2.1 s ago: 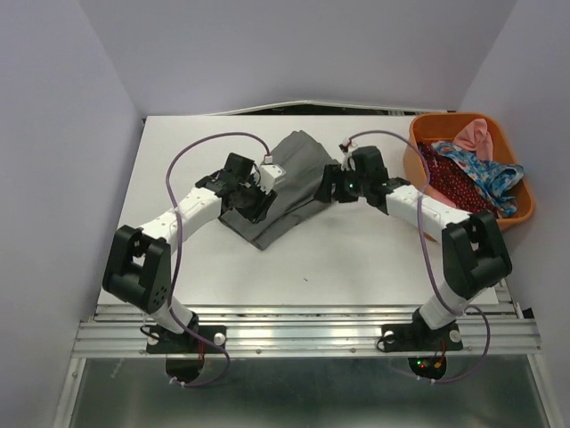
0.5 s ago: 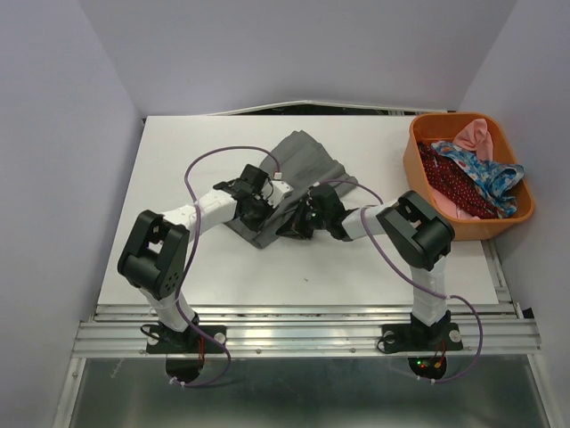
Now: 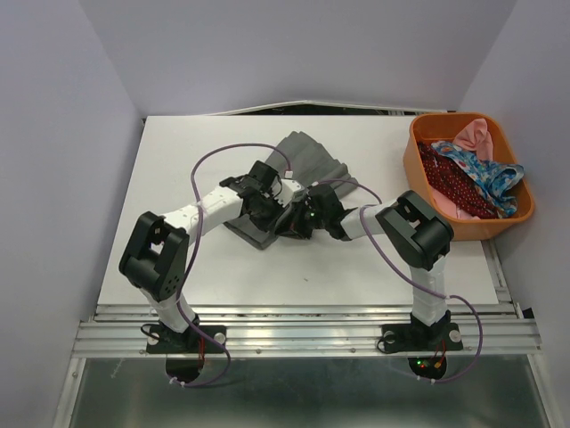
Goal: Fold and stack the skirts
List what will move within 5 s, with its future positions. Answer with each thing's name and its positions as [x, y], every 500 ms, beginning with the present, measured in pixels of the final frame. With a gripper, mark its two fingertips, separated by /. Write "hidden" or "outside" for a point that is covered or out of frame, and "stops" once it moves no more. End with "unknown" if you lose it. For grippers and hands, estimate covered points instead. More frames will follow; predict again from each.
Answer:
grey skirt: [290, 189] [290, 190] [289, 192] [289, 192] [289, 192] [289, 192] [296, 189] [299, 190] [302, 191] [305, 192] [308, 182]
robot's left gripper: [274, 230]/[274, 230] [277, 239]/[277, 239] [274, 240]/[274, 240] [273, 240]/[273, 240] [273, 240]/[273, 240] [273, 240]/[273, 240] [275, 236]/[275, 236] [273, 237]/[273, 237] [268, 229]/[272, 234] [253, 223]/[255, 224] [252, 238]/[257, 244]
robot's right gripper: [278, 232]/[278, 232] [278, 232]/[278, 232] [290, 228]/[298, 232] [329, 184]/[342, 190] [322, 177]/[336, 185] [331, 173]/[331, 173] [343, 160]/[343, 160] [362, 200]/[362, 200] [358, 195]/[358, 195] [360, 185]/[360, 185] [343, 169]/[354, 168]

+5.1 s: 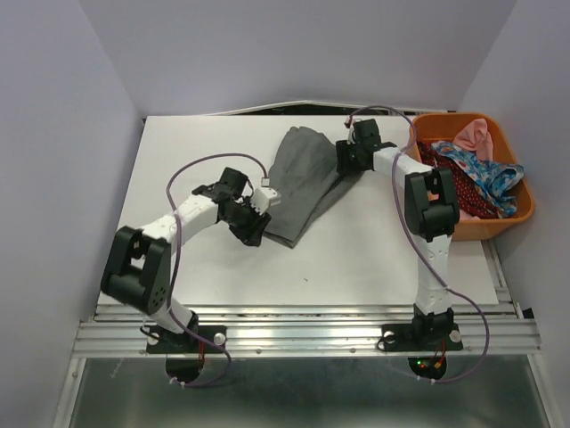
grey skirt: [308, 181] [308, 182] [304, 183] [302, 183] [299, 185] [299, 192] [296, 208] [291, 211] [285, 209] [281, 206] [282, 205]
robot's left gripper: [251, 235]/[259, 244] [230, 206]/[235, 234] [245, 203]/[242, 228] [267, 204]/[260, 226] [271, 217]/[269, 227] [272, 225]/[272, 225] [271, 247]/[271, 247] [260, 250]/[258, 267] [258, 237]/[254, 261] [256, 241]/[248, 266] [274, 225]/[267, 249]
robot's right gripper: [340, 169]/[355, 168] [316, 162]/[338, 153] [285, 192]/[300, 186] [286, 192]/[300, 186] [286, 193]/[299, 186] [289, 208]/[297, 199] [285, 222]/[293, 211] [282, 215]/[290, 208] [277, 211]/[286, 205] [274, 207]/[283, 202] [275, 201]/[283, 197]

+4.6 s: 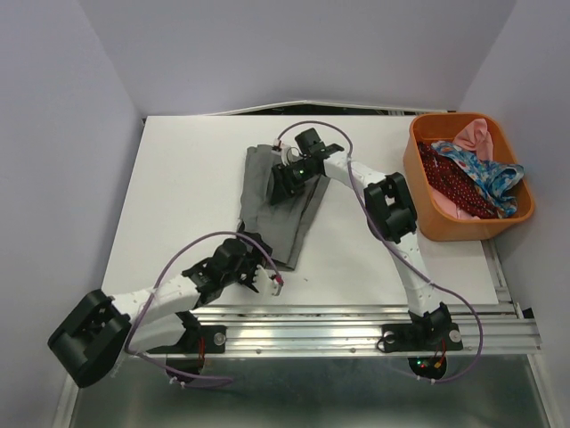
grey skirt: [281, 205] [283, 206] [285, 206] [284, 214] [285, 223] [286, 229] [288, 236] [284, 244] stops
robot's left gripper: [259, 236]/[252, 261] [275, 228]/[269, 250] [276, 243]/[276, 243] [281, 242]/[281, 242] [273, 262]/[273, 262] [271, 270]/[271, 270] [281, 247]/[281, 247] [279, 223]/[279, 223] [279, 218]/[279, 218] [277, 229]/[277, 229] [274, 209]/[277, 216]
robot's right gripper: [274, 204]/[282, 200] [275, 201]/[283, 197] [281, 209]/[288, 204] [278, 241]/[282, 231] [277, 204]/[289, 190] [288, 186]/[299, 177] [282, 214]/[285, 210] [281, 232]/[282, 230] [280, 234]/[282, 231] [273, 208]/[283, 199] [304, 175]/[321, 170]

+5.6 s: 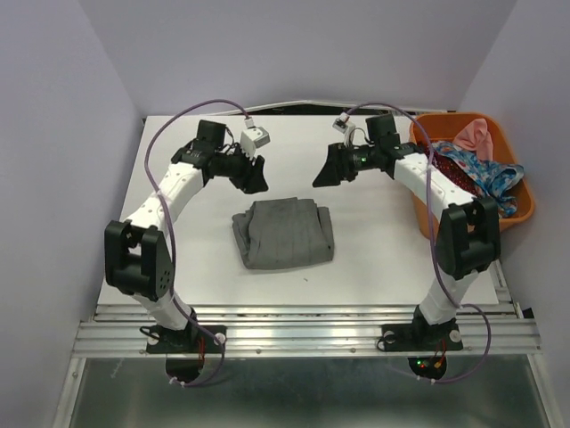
grey skirt: [283, 234] [282, 232] [276, 217] [270, 204] [244, 198] [173, 191] [166, 195] stops
red polka-dot skirt: [455, 181] [455, 181] [455, 181] [455, 181] [455, 181] [455, 181] [455, 181] [455, 181] [455, 181] [455, 181] [458, 165]
robot's left gripper: [262, 181]/[270, 189] [266, 221]/[274, 221] [233, 174]/[246, 176] [263, 186]/[285, 199] [229, 196]/[252, 200] [161, 196]/[186, 200] [152, 200]/[178, 208] [158, 111]/[193, 125] [180, 153]/[211, 168] [193, 150]/[221, 165] [196, 158]/[224, 172]
robot's right gripper: [311, 184]/[322, 180] [296, 225]/[306, 227] [279, 193]/[292, 193] [317, 158]/[337, 155] [330, 183]/[351, 182] [331, 184]/[351, 182] [336, 187]/[357, 184] [372, 148]/[399, 144] [448, 138]/[479, 135] [436, 159]/[454, 154] [434, 174]/[434, 174]

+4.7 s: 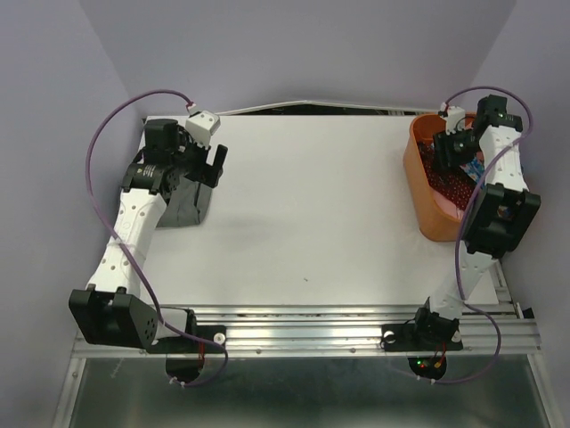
red polka-dot skirt: [455, 181] [460, 154] [456, 123] [414, 76] [304, 143] [291, 207] [290, 216] stops
robot's left gripper: [194, 157]/[222, 171] [198, 159]/[226, 171] [198, 142]/[227, 154] [198, 130]/[228, 139] [193, 122]/[222, 135] [227, 166]/[243, 183] [230, 176]/[245, 192] [248, 179]/[252, 207] [271, 192]/[267, 219] [284, 201]/[278, 227] [279, 199]/[278, 206]
robot's right gripper: [433, 170]/[444, 167] [441, 160]/[441, 160] [470, 62]/[470, 62] outside [340, 68]/[340, 68] [303, 189]/[303, 189] [294, 242]/[299, 226] [352, 204]/[365, 189] [360, 232]/[373, 220] [350, 230]/[360, 222] [355, 221]/[355, 221]

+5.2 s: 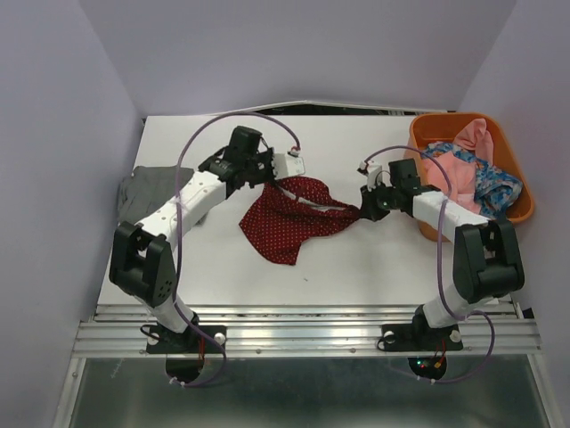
red polka-dot skirt: [291, 216] [307, 183] [300, 146] [302, 134] [304, 121] [300, 99] [283, 171] [284, 172] [290, 181] [305, 206] [305, 206]
robot's left gripper: [269, 171]/[269, 171] [249, 125]/[249, 125] [231, 99]/[231, 99] [232, 95]/[232, 95] [243, 64]/[243, 64] [230, 87]/[232, 89] [241, 199]/[252, 228] [227, 167]/[241, 174] [218, 154]/[227, 157] [239, 167]/[252, 174] [260, 140]/[273, 149]
robot's right gripper: [359, 214]/[359, 214] [376, 140]/[376, 140] [387, 105]/[387, 105] [386, 90]/[386, 90] [377, 67]/[377, 67] [383, 80]/[383, 80] [368, 213]/[378, 194] [334, 180]/[343, 172] [341, 210]/[345, 204] [342, 182]/[347, 177] [346, 201]/[352, 198]

